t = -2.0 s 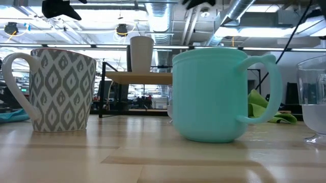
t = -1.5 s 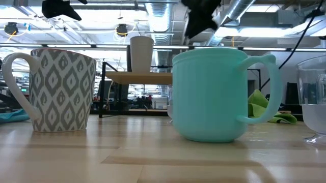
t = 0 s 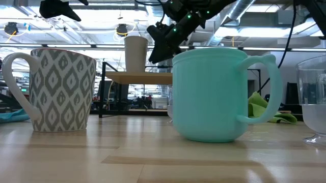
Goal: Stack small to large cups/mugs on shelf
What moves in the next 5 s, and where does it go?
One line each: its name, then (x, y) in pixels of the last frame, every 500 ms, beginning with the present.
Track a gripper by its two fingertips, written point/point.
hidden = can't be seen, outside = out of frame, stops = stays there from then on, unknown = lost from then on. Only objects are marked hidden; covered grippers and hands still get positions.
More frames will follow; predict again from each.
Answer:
grey diamond-patterned mug: (56, 89) (56, 89) (56, 89) (56, 89) (56, 89) (56, 89) (58, 89) (59, 89) (70, 87) (79, 76) (99, 45)
robot's right gripper: (149, 60)/(152, 63) (146, 58)/(149, 60) (143, 55)/(147, 58) (172, 40)/(175, 43) (163, 4)/(163, 11) (109, 22)/(116, 34) (82, 42)/(95, 51) (78, 65)/(93, 73) (87, 77)/(95, 81) (96, 77)/(97, 78) (115, 41)/(116, 43)

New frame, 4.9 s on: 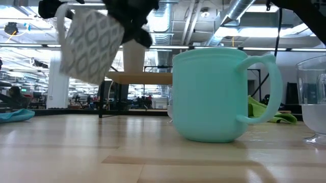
grey diamond-patterned mug: (91, 45) (135, 43) (169, 46) (167, 54) (166, 63) (165, 63) stops
robot's right gripper: (104, 47)/(105, 49) (162, 14)/(163, 15) (174, 45)/(175, 45) (171, 61)/(172, 61) (171, 62)/(172, 62) (170, 62)/(172, 63) (169, 61)/(172, 63) (166, 59)/(172, 62) (169, 40)/(176, 45) outside/(209, 1) outside

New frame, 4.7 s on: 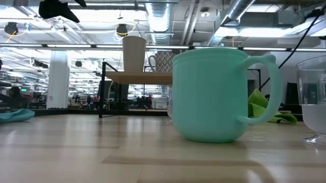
mint green mug: (219, 95) (219, 95) (219, 95) (219, 95) (219, 95) (213, 95) (212, 40) (195, 11) (144, 0) hidden hidden
robot's left gripper: (78, 22)/(85, 8) (79, 22)/(84, 8) (78, 21)/(82, 7) (76, 22)/(80, 8) (76, 22)/(80, 8) (76, 22)/(81, 8) (76, 22)/(81, 8) (76, 22)/(81, 8) (76, 22)/(81, 8) (76, 22)/(81, 9) (95, 25)/(100, 12)
robot's right gripper: outside outside outside/(211, 8) (229, 41)/(212, 57) (211, 60)/(203, 72) (205, 67)/(204, 68) (207, 9)/(207, 10) outside outside outside outside

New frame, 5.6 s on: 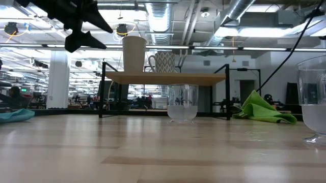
mint green mug: hidden hidden hidden (167, 0) (166, 33) (166, 54) (166, 57) stops
robot's left gripper: (106, 47)/(112, 33) (111, 40)/(117, 25) (112, 40)/(118, 25) (116, 39)/(121, 23) (113, 49)/(119, 33) stops
robot's right gripper: outside outside outside outside (167, 36)/(167, 36) (162, 49)/(162, 49) stops

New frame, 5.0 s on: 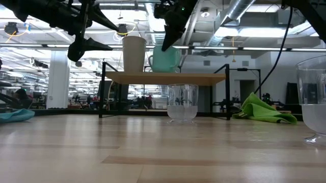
robot's right gripper: (163, 51)/(163, 51) (160, 50)/(160, 50) (160, 50)/(161, 50) (156, 33)/(157, 34) outside outside (192, 19)/(192, 25) (177, 64)/(177, 66) (172, 83)/(173, 84) (173, 87)/(175, 88) (176, 92)/(177, 92)

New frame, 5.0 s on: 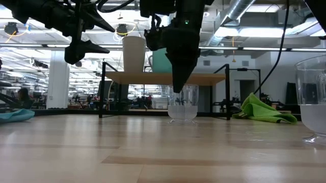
clear footed cup: (183, 104) (180, 97) (179, 60) (181, 2) hidden hidden (202, 26) (201, 56) (199, 65) (198, 66) (196, 66)
robot's right gripper: (176, 92)/(177, 92) (177, 92)/(177, 92) (177, 48)/(177, 48) outside outside outside (202, 18)/(203, 18) (198, 56)/(198, 56) (197, 63)/(197, 63) stops

